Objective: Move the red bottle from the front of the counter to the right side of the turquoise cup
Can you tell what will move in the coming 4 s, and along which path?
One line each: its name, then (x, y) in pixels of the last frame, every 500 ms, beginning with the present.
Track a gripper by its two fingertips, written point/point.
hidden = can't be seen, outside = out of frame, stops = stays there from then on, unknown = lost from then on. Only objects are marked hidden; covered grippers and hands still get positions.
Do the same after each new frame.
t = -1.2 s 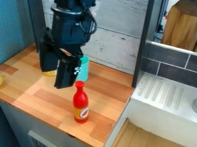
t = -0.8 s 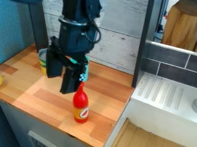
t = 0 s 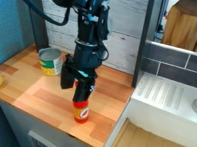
red bottle: (81, 104) (79, 105) (80, 95) (91, 77) (103, 64) (107, 72) (108, 73) stops
black robot gripper: (68, 88)/(80, 100) (71, 90)/(78, 97) (75, 82)/(80, 87) (86, 66)/(91, 70) (98, 55)/(103, 58) (101, 60)/(107, 65) (94, 49)/(105, 57) (87, 38)/(102, 49) (28, 46)/(40, 57)

